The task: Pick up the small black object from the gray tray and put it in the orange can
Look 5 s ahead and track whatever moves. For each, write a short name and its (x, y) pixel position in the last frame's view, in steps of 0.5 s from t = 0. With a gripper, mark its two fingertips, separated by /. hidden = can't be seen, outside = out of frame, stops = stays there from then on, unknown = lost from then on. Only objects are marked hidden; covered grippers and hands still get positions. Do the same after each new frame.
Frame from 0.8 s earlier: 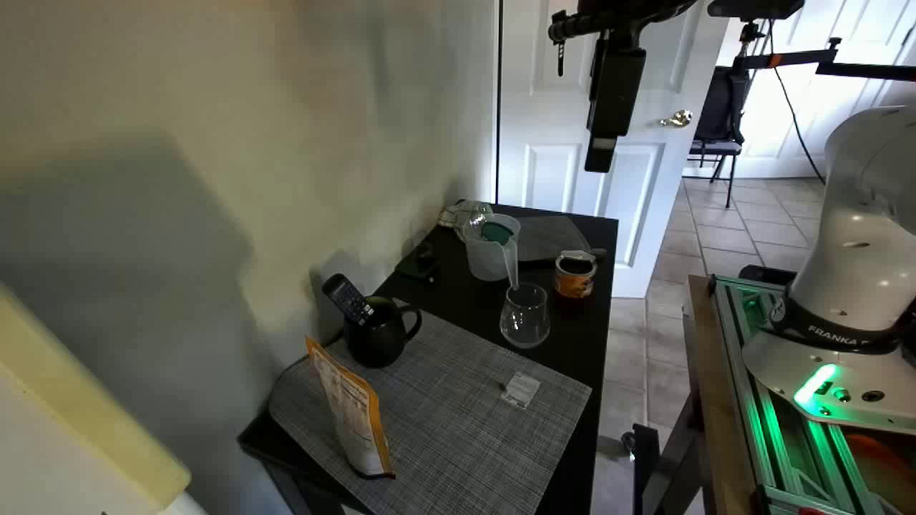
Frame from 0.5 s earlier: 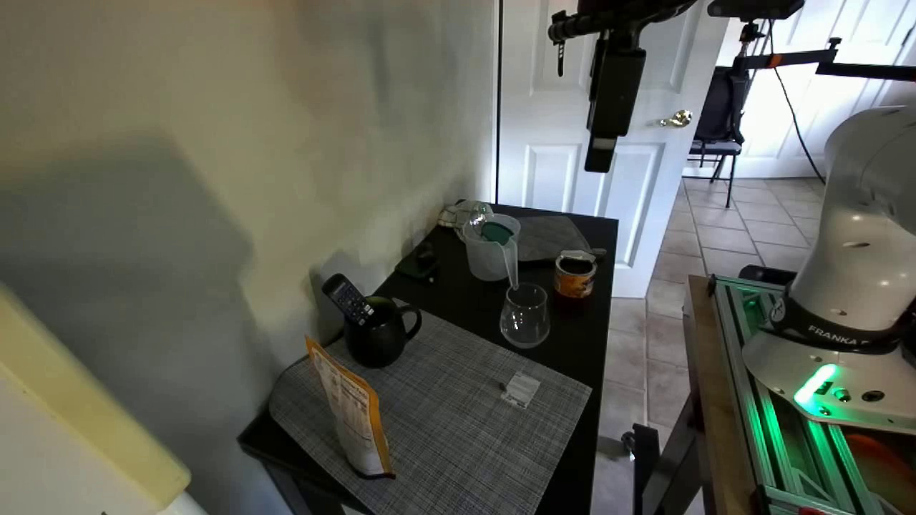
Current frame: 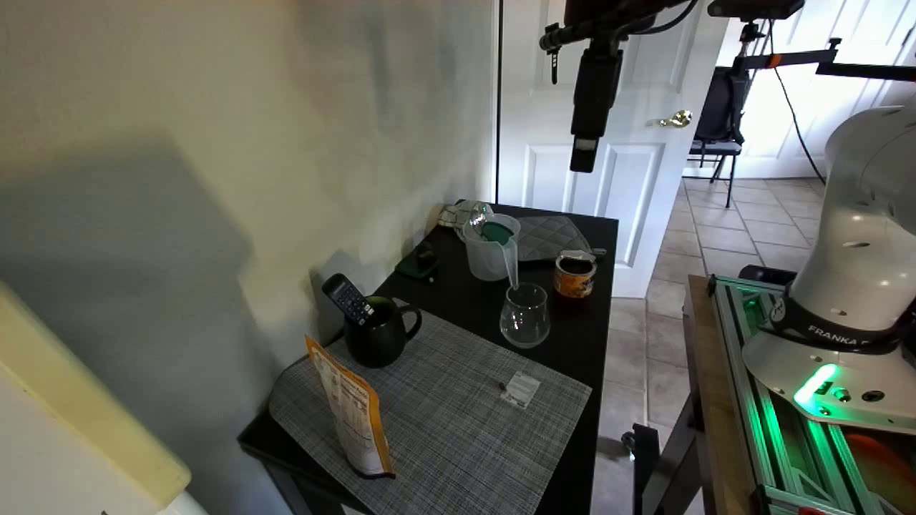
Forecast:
gripper: (587, 134)/(580, 169) (571, 211)/(544, 244) (590, 279)/(563, 321) (572, 298)/(544, 337) (530, 339)/(493, 362) (549, 373)/(512, 400) (542, 355)/(505, 380) (532, 358)/(494, 386) (517, 375)/(488, 393) (506, 379)/(484, 390) (506, 380)/(482, 394)

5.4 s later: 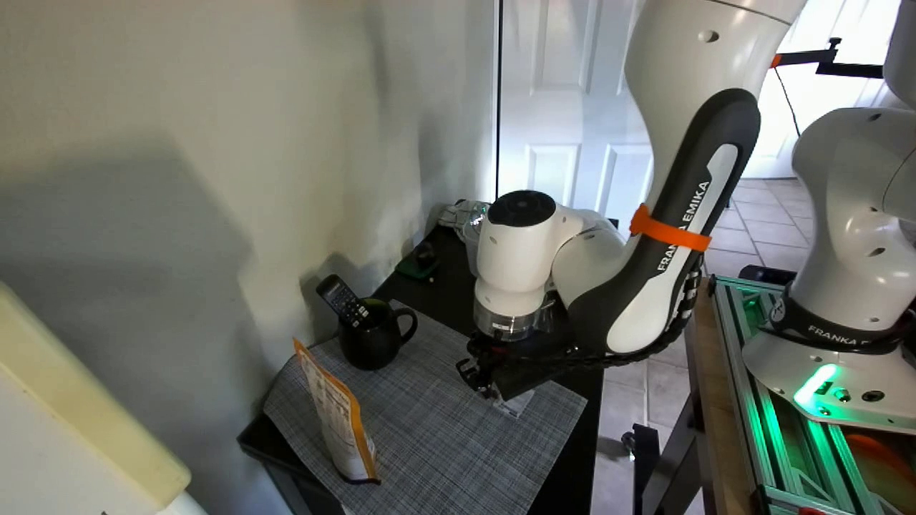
small black object: (494, 395) hidden hidden (494, 362) (488, 318) (515, 273) (542, 227) (557, 239) (568, 257) (572, 263) hidden
gripper: (502, 386)/(485, 395) (498, 390)/(493, 392) (506, 380)/(501, 382) (494, 364)/(489, 366) (492, 320)/(487, 321) (520, 257)/(515, 258) (544, 227)/(539, 227) (559, 238)/(555, 237) (571, 258)/(566, 257) (576, 258)/(572, 257) (583, 255)/(573, 253)

